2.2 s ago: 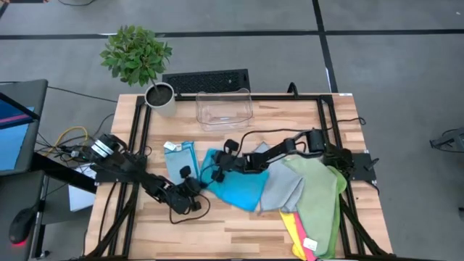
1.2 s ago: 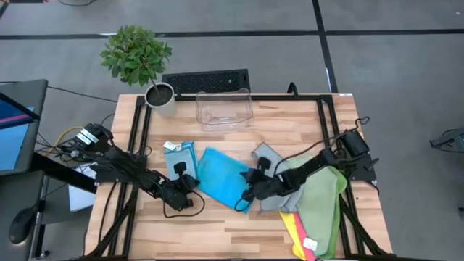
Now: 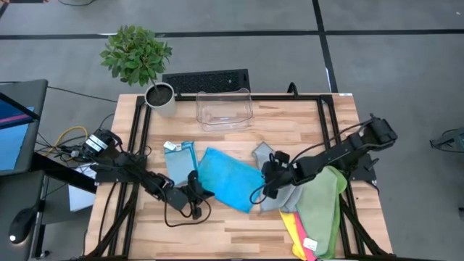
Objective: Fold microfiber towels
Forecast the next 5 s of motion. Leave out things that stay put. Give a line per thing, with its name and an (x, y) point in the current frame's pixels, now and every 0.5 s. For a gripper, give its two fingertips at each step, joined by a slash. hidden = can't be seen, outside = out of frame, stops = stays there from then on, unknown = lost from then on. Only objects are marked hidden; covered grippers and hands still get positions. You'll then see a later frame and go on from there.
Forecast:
gray towel: (278, 180) (278, 180) (278, 180) (276, 180) (272, 179) (267, 179) (261, 178) (260, 176) (278, 165) stops
robot's right gripper: (262, 177)/(264, 170) (265, 180)/(266, 178) (264, 172)/(264, 172) (253, 161)/(254, 161) (231, 155)/(231, 154) (219, 154)/(220, 152) (222, 150)/(225, 143) (256, 186)/(259, 179) (301, 161)/(305, 158) (256, 181)/(261, 175) (245, 184)/(254, 177)

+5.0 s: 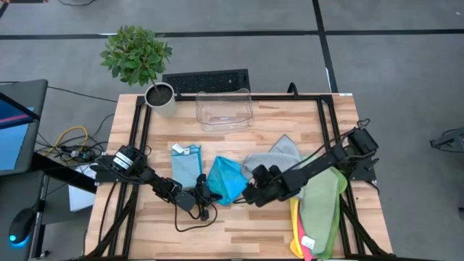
bright blue towel: (227, 181) (226, 181) (225, 180) (222, 182) (223, 184) (224, 184) (223, 184) (222, 185) (221, 186) (223, 186) (225, 193)
robot's right gripper: (245, 184)/(254, 177) (245, 184)/(250, 180) (237, 181)/(237, 180) (222, 179)/(224, 175) (221, 175)/(225, 166) (240, 190)/(246, 184) (238, 192)/(243, 187) (217, 184)/(220, 177) (227, 181)/(230, 175) (242, 178)/(244, 174) (242, 187)/(244, 185)

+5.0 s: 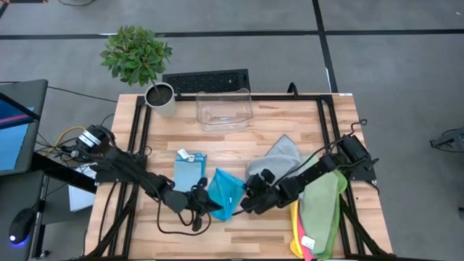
bright blue towel: (225, 193) (225, 193) (225, 193) (225, 195) (224, 200) stops
robot's left gripper: (222, 209)/(222, 209) (221, 204)/(221, 204) (218, 202)/(219, 209) (222, 213)/(222, 216) (232, 226)/(232, 227) (228, 217)/(228, 218) (220, 195)/(221, 205) (223, 194)/(222, 206) (225, 195)/(225, 204) (226, 202)/(226, 202) (208, 214)/(208, 214)

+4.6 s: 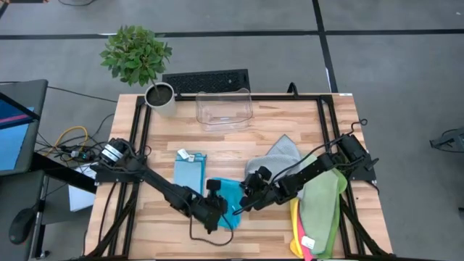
bright blue towel: (223, 202) (223, 202) (220, 205) (216, 209) (214, 210) (215, 209) (213, 207) stops
robot's left gripper: (226, 204)/(226, 204) (206, 217)/(206, 217) (200, 223)/(201, 224) (195, 219)/(197, 225) (198, 217)/(200, 226) (216, 213)/(217, 217) (208, 212)/(208, 212) (198, 214)/(198, 214) (187, 203)/(188, 204) (196, 204)/(197, 208) (215, 200)/(213, 210)
robot's right gripper: (240, 185)/(241, 182) (240, 185)/(242, 182) (239, 186)/(240, 184) (228, 199)/(229, 196) (227, 198)/(228, 195) (225, 194)/(226, 191) (226, 193)/(228, 190) (226, 191)/(228, 188) (226, 191)/(227, 188) (221, 190)/(222, 186) (222, 192)/(224, 186)

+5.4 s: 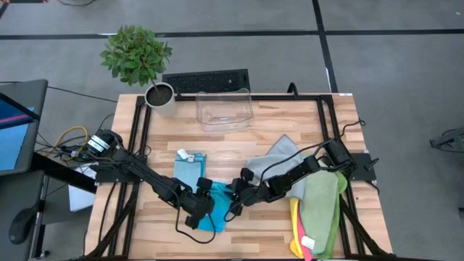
robot's left gripper: (212, 201)/(210, 209) (201, 215)/(201, 215) (192, 209)/(192, 210) (183, 217)/(183, 221) (203, 202)/(203, 204) (197, 215)/(197, 215) stops
robot's right gripper: (224, 192)/(226, 186) (224, 191)/(226, 185) (224, 192)/(226, 187) (224, 193)/(226, 187) (224, 193)/(226, 187) (223, 191)/(225, 185) (205, 188)/(205, 181) (205, 190)/(205, 183) (201, 180)/(201, 180) (201, 188)/(202, 180) (201, 181)/(201, 179)

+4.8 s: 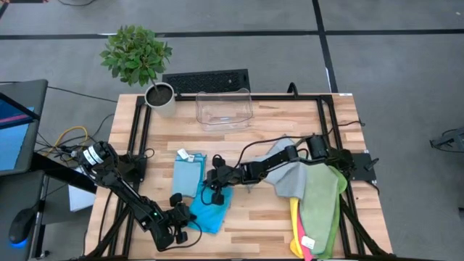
robot's left gripper: (195, 217)/(195, 218) (195, 217)/(195, 218) (195, 218)/(195, 218) (198, 213)/(198, 213) (204, 215)/(204, 216) (224, 220)/(224, 220) (225, 231)/(225, 231) (226, 231)/(226, 231) (222, 235)/(222, 235) (203, 204)/(203, 205) (174, 182)/(181, 189)
robot's right gripper: (202, 184)/(202, 183) (201, 176)/(201, 172) (206, 194)/(206, 188) (219, 217)/(218, 211) (224, 216)/(224, 212) (225, 217)/(225, 213) (223, 213)/(223, 209) (217, 221)/(216, 217) (222, 227)/(222, 223) (219, 225)/(218, 220) (210, 180)/(212, 168)

